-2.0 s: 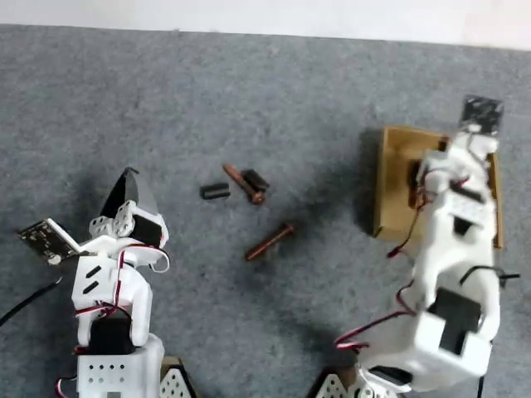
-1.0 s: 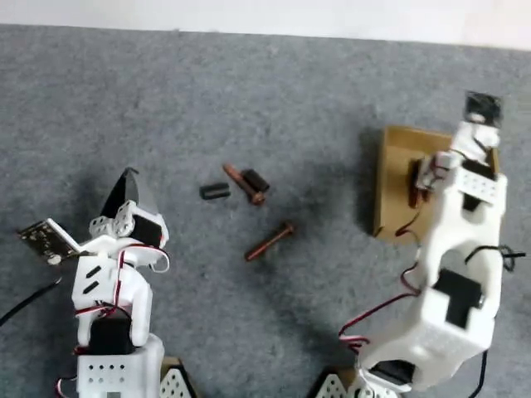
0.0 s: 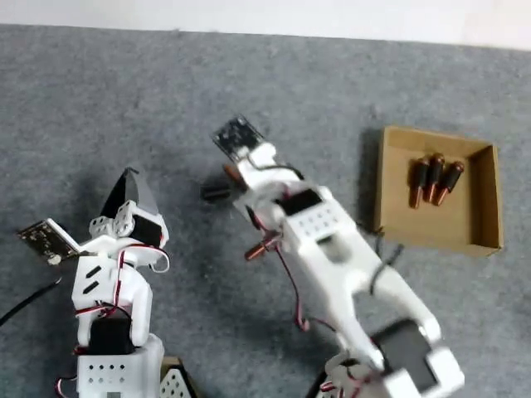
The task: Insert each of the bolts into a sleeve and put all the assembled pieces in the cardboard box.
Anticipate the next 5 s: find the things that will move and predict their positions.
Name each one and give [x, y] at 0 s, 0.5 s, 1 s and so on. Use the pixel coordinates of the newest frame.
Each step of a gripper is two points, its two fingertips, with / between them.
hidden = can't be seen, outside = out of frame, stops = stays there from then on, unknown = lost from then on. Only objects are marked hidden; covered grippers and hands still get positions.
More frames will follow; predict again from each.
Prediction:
copper bolt: [244, 184] [245, 184] [246, 184] [246, 184] [246, 183] [247, 182] [251, 188] [235, 204] stops
right gripper: [247, 199]/[269, 184] [244, 189]/[265, 175] [247, 187]/[266, 174] [247, 187]/[265, 175] [248, 186]/[264, 175] [249, 185]/[263, 175] [251, 192]/[265, 182] [265, 224]/[283, 211] [255, 212]/[274, 199] [246, 200]/[265, 186] [235, 198]/[254, 183]

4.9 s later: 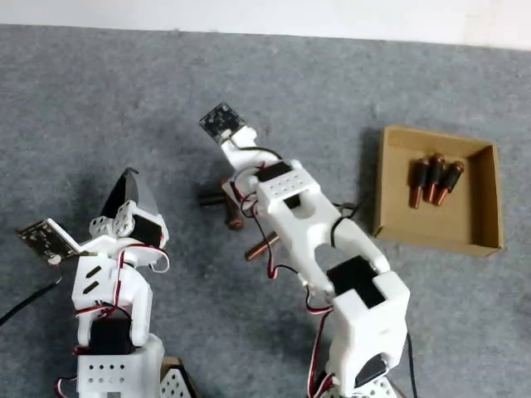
left gripper: [127, 169]/[133, 169] [127, 169]/[133, 169] [127, 169]/[133, 169] [127, 169]/[133, 169] [127, 169]/[133, 169] [127, 169]/[133, 169] [127, 169]/[133, 169] [126, 170]/[132, 169] [139, 177]/[145, 176] [182, 188]/[203, 186] [208, 200]/[248, 200]
right gripper: [236, 197]/[256, 183] [228, 199]/[247, 184] [225, 200]/[244, 185] [230, 202]/[249, 187] [235, 202]/[253, 188] [236, 199]/[252, 187] [241, 199]/[254, 189] [257, 214]/[270, 205] [275, 235]/[287, 226] [279, 239]/[292, 230] [281, 242]/[294, 233]

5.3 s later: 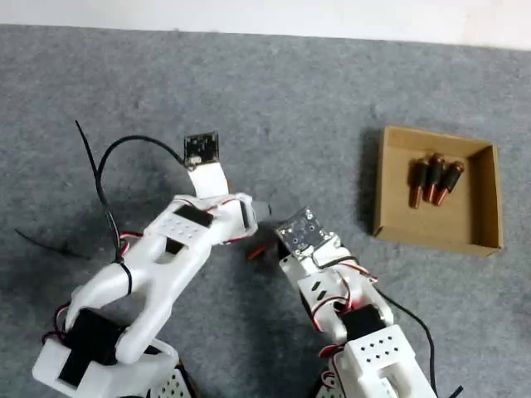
copper bolt: [230, 205] [230, 205] [229, 205] [227, 205] hidden hidden hidden [169, 209] stops
left gripper: [217, 207]/[269, 209] [218, 204]/[268, 203] [220, 200]/[238, 200] [213, 203]/[223, 204] [188, 212]/[196, 217] [158, 224]/[159, 234] [162, 205]/[166, 219] [172, 198]/[180, 224] [156, 210]/[180, 201] [151, 226]/[182, 195] [159, 241]/[187, 209]

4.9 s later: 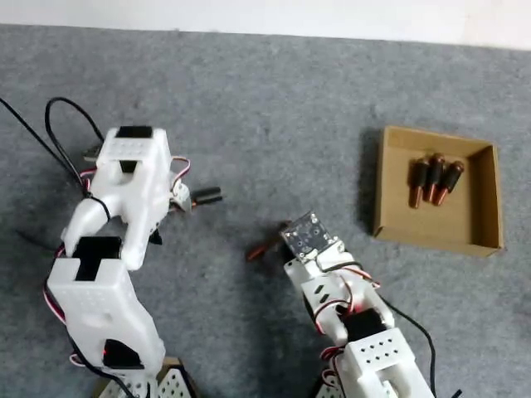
copper bolt: [169, 209] [167, 204] [161, 203] [166, 201] [166, 201] [164, 207] [163, 211] [172, 205] [187, 194] [202, 193] [214, 199]
black sleeve: hidden hidden hidden hidden hidden hidden hidden hidden [269, 226] [264, 227] [258, 229]
left gripper: [158, 242]/[187, 211] [161, 235]/[187, 204] [158, 219]/[171, 191] [158, 222]/[166, 193] [158, 221]/[163, 195] [153, 216]/[157, 200] [150, 213]/[154, 203] [159, 204]/[164, 195] [174, 189]/[181, 182] [189, 186]/[197, 178] [202, 190]/[210, 181]
right gripper: [285, 245]/[297, 235] [285, 245]/[297, 235] [285, 245]/[297, 235] [285, 245]/[297, 235] [285, 245]/[297, 235] [285, 245]/[297, 235] [285, 245]/[297, 235] [277, 238]/[289, 229] [263, 227]/[276, 217] [253, 225]/[265, 214] [246, 228]/[258, 217]

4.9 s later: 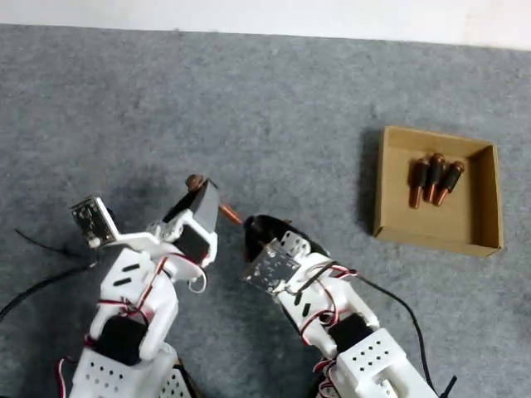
copper bolt: [213, 198] [219, 200] [223, 198] [223, 197] [230, 207] [245, 224] [260, 229] [289, 210] [343, 193] [388, 195] hidden
black sleeve: [258, 229] [257, 228] [256, 226] [256, 225] [255, 227] [254, 228] [259, 226] [286, 207] [343, 190] [387, 192] hidden
left gripper: [201, 189]/[209, 180] [207, 190]/[215, 182] [211, 188]/[220, 179] [210, 187]/[219, 178] [218, 197]/[233, 189] [231, 213]/[262, 208] [198, 199]/[251, 188] [174, 185]/[220, 167] [147, 177]/[161, 169] [140, 178]/[146, 178] [140, 180]/[146, 180]
right gripper: [246, 228]/[258, 217] [245, 226]/[257, 215] [242, 223]/[255, 211] [242, 222]/[254, 210] [241, 223]/[253, 211] [241, 223]/[254, 211] [245, 223]/[257, 209] [273, 207]/[289, 194] [328, 185]/[348, 178] [388, 177]/[407, 176] [407, 168]/[427, 169]

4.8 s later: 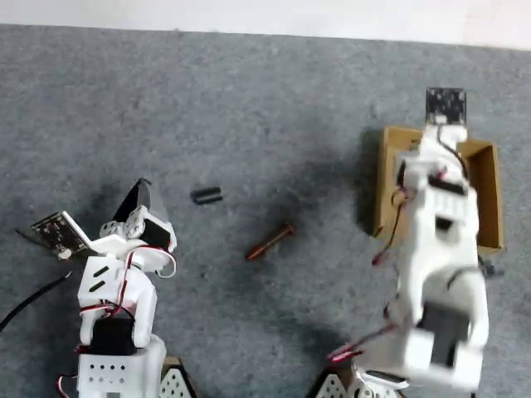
left gripper: [140, 180]/[146, 180] [140, 180]/[146, 180] [117, 183]/[123, 183] [78, 190]/[84, 191] [61, 193]/[67, 193] [61, 193]/[67, 193] [61, 193]/[67, 193] [61, 193]/[67, 193] [61, 193]/[67, 193] [61, 193]/[68, 193] [65, 191]/[71, 191]
right gripper: [411, 167]/[427, 167] [402, 169]/[426, 171] [340, 173]/[365, 169] [244, 203]/[265, 188] [194, 216]/[213, 195] [202, 207]/[214, 187] [222, 198]/[235, 182] [242, 188]/[256, 176] [279, 195]/[293, 188] [315, 211]/[331, 207] [310, 212]/[326, 207]

